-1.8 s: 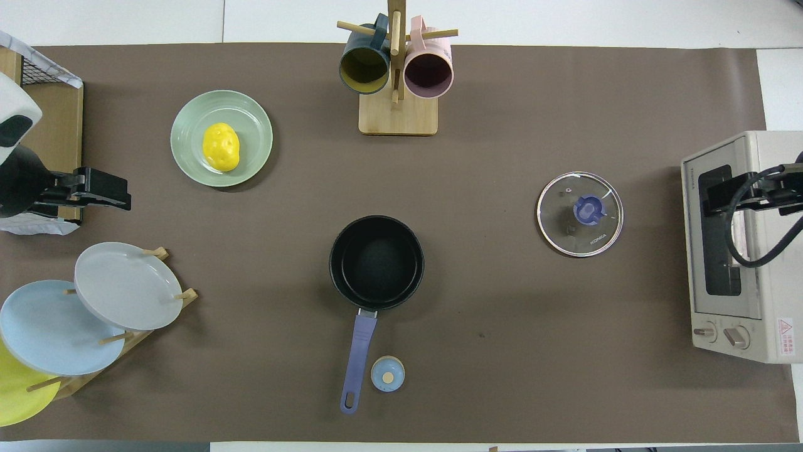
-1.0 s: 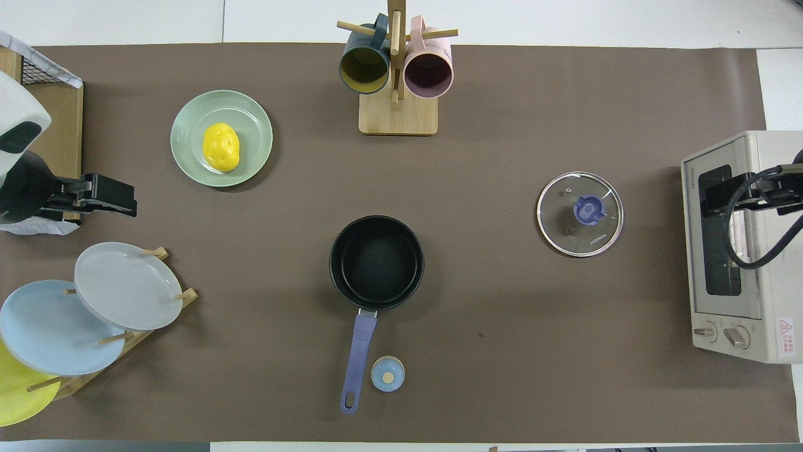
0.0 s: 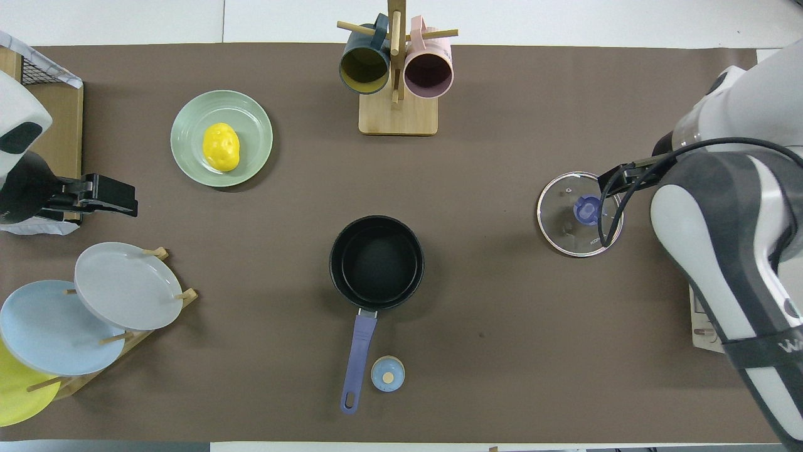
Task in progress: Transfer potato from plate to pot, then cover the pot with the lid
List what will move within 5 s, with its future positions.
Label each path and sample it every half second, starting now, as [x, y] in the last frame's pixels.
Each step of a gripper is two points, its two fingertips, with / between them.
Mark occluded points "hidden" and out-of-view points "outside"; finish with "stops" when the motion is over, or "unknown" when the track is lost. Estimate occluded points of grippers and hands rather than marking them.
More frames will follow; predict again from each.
yellow potato: [221, 147] [221, 147] [221, 147] [221, 147] [221, 147] [221, 147] [221, 147] [219, 143] [211, 143] [262, 188] [358, 251]
glass lid with blue knob: [580, 215] [580, 215] [580, 215] [580, 215] [580, 215] [580, 215] [580, 216] [584, 209] [597, 193] [606, 194] [597, 195]
robot's left gripper: [129, 207]/[59, 211] [142, 187]/[75, 191] [199, 150]/[148, 151] [219, 141]/[173, 141] [229, 135]/[185, 137] [234, 138]/[191, 140] [239, 141]/[196, 143] [234, 142]/[205, 144] [217, 123]/[183, 127] [312, 195]/[273, 200] [374, 245]/[341, 245]
robot's right gripper: [663, 180]/[608, 191] [627, 189]/[579, 199] [607, 198]/[562, 209] [605, 204]/[563, 216] [604, 205]/[563, 217] [597, 207]/[568, 216] [597, 209]/[569, 217] [600, 205]/[570, 214] [625, 179]/[590, 192] [631, 180]/[594, 195] [624, 180]/[587, 195]

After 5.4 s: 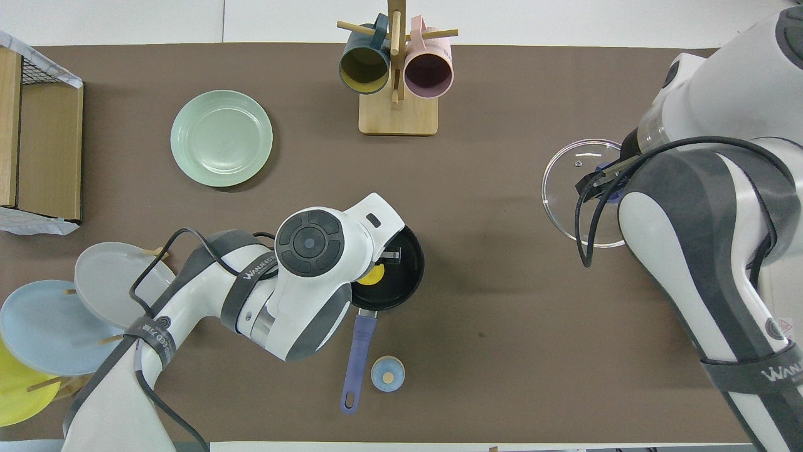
glass lid with blue knob: [597, 193] [598, 191] [594, 193] [576, 196] [504, 213] hidden hidden hidden [376, 261] stops
robot's left gripper: [387, 257]/[355, 255] [391, 265]/[361, 262] [393, 270]/[359, 266] [344, 213]/[289, 215] [153, 158]/[93, 162] [104, 172]/[36, 173] [111, 190]/[44, 192] [110, 198]/[43, 199] [111, 192]/[42, 192] stops
robot's right gripper: [622, 178]/[586, 193] [624, 177]/[588, 192] [621, 178]/[585, 192] [603, 182]/[566, 196] [481, 215]/[442, 223] [402, 236]/[365, 243] [391, 255]/[357, 263] [391, 258]/[358, 267] [390, 256]/[357, 265] [403, 248]/[354, 261] [443, 212]/[386, 220]

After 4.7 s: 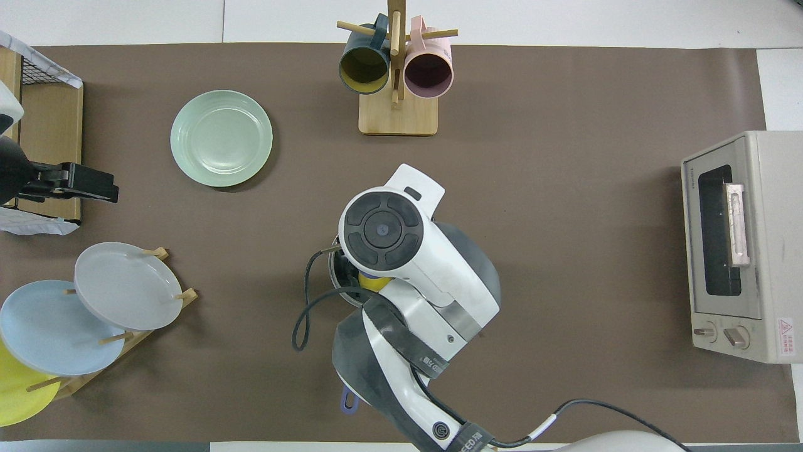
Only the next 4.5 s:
robot's right gripper: [419, 226]/[367, 236] [482, 205]/[421, 211] [670, 202]/[600, 209] [697, 215]/[629, 225] [730, 209]/[661, 215] [748, 207]/[679, 208] [760, 198]/[692, 197] [769, 199]/[700, 196] [765, 198]/[697, 196] [781, 199]/[709, 197]

